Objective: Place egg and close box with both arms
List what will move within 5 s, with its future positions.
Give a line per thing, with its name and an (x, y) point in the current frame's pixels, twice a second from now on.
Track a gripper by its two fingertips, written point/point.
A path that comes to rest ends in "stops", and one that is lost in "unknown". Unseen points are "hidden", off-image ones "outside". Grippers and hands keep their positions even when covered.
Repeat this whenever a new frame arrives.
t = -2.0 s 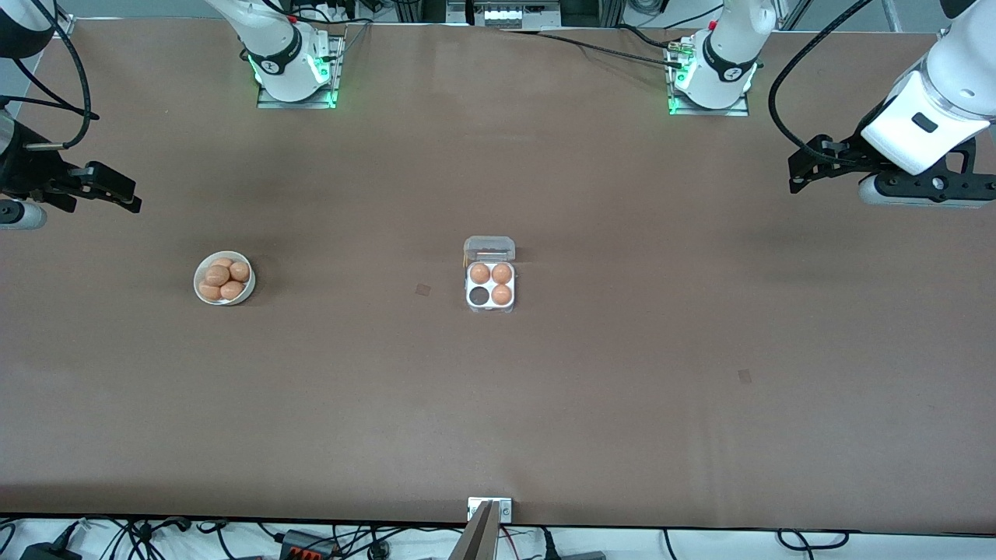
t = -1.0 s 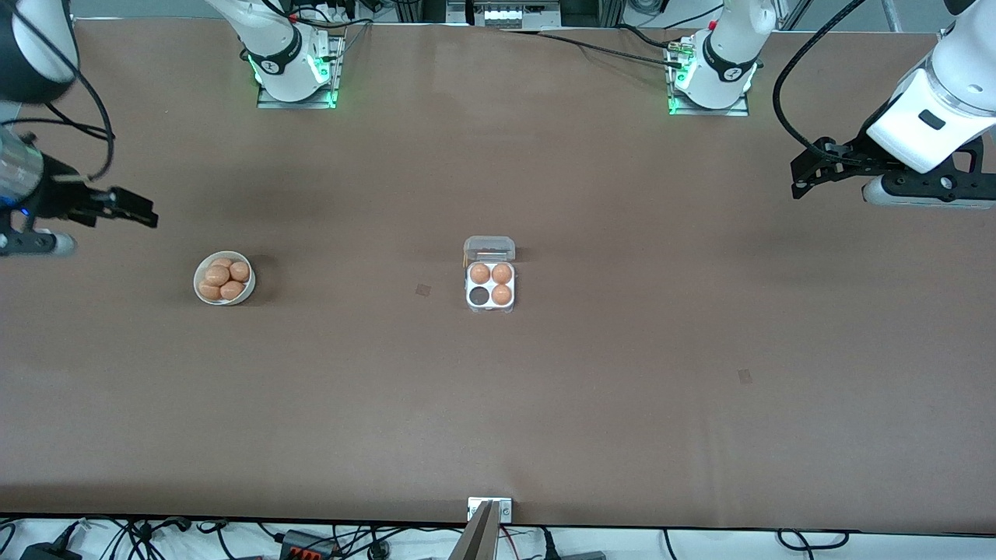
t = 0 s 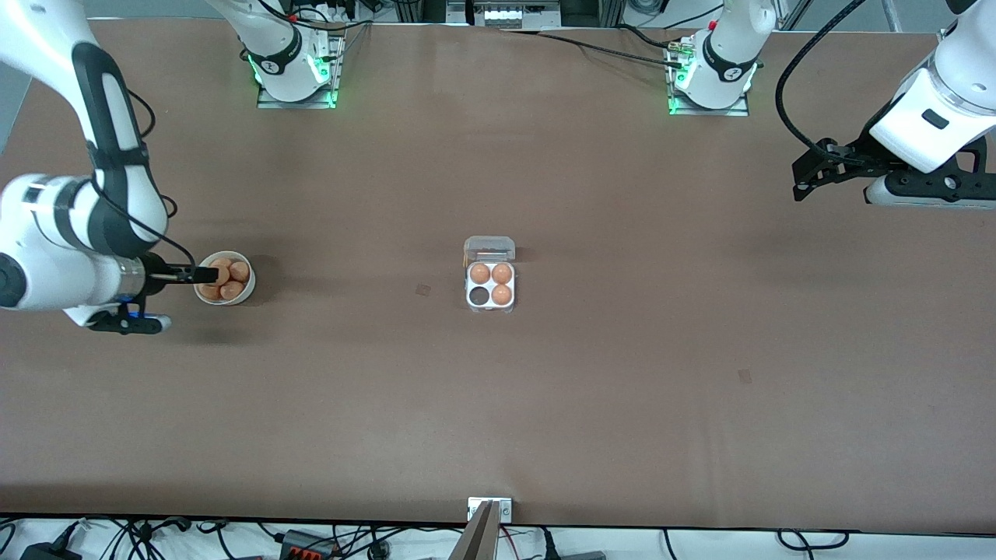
brown egg: (216, 275) (216, 275) (216, 275) (216, 275) (216, 275) (215, 276) (248, 283) (353, 294) (416, 294) (478, 294) (480, 295)
robot's right gripper: (169, 270)/(213, 273) (193, 270)/(233, 273) (196, 271)/(232, 273) (202, 270)/(232, 272) (206, 270)/(226, 271) (203, 268)/(223, 269) (232, 277)/(255, 274) (353, 294)/(375, 292) (425, 299)/(446, 296) (468, 292)/(489, 292) (465, 288)/(486, 288)

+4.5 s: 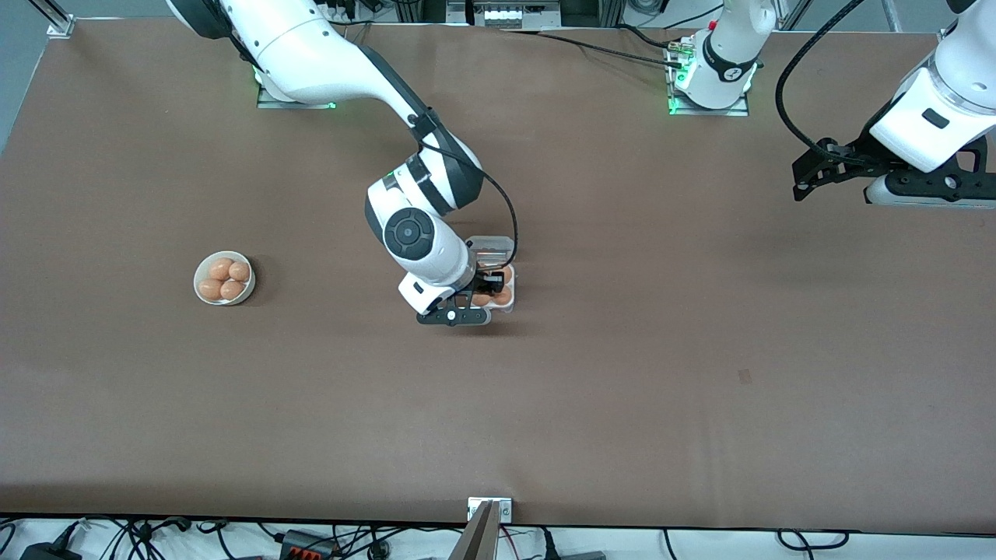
robot's left gripper: (796, 197)/(861, 199) (795, 197)/(861, 199) (795, 197)/(860, 199) (795, 197)/(860, 199) (795, 197)/(860, 199) (794, 193)/(859, 196) (788, 157)/(851, 159) (794, 164)/(837, 167) (808, 165)/(808, 165) (709, 165)/(710, 166) (582, 193)/(583, 193)
robot's right gripper: (468, 292)/(489, 292) (465, 288)/(486, 288) (464, 288)/(485, 288) (459, 290)/(492, 291) (380, 296)/(428, 301) (234, 293)/(286, 300) (145, 296)/(199, 304) (65, 281)/(123, 287) (40, 265)/(102, 269) (66, 253)/(127, 255) (72, 228)/(132, 231)

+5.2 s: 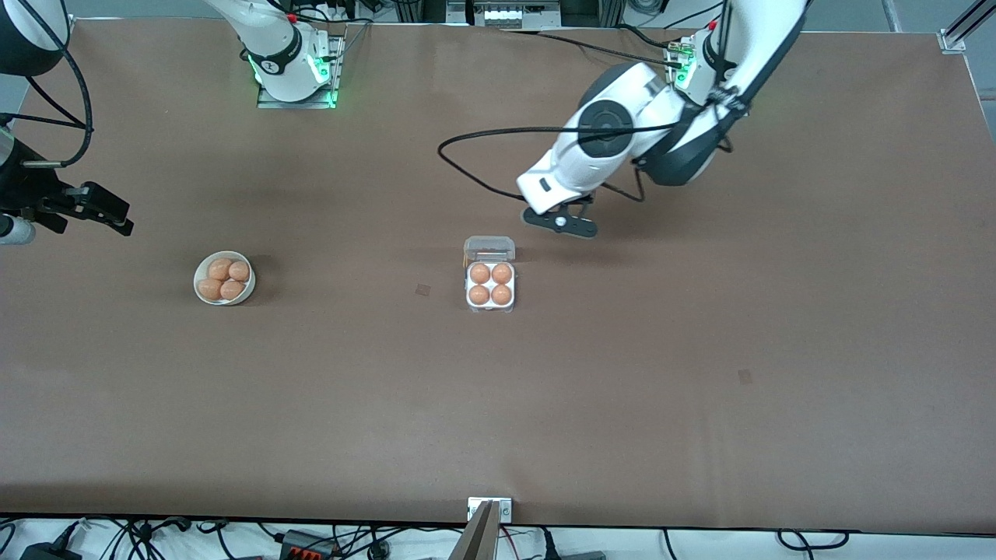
robot's left gripper: (547, 200)/(548, 200) (516, 219)/(517, 219) (498, 234)/(499, 234) (494, 242)/(494, 242) (497, 264)/(497, 264) (551, 257)/(552, 257) (628, 228)/(629, 228) (700, 232)/(724, 236) (741, 206)/(801, 217) (806, 199)/(870, 203) (803, 189)/(867, 192)

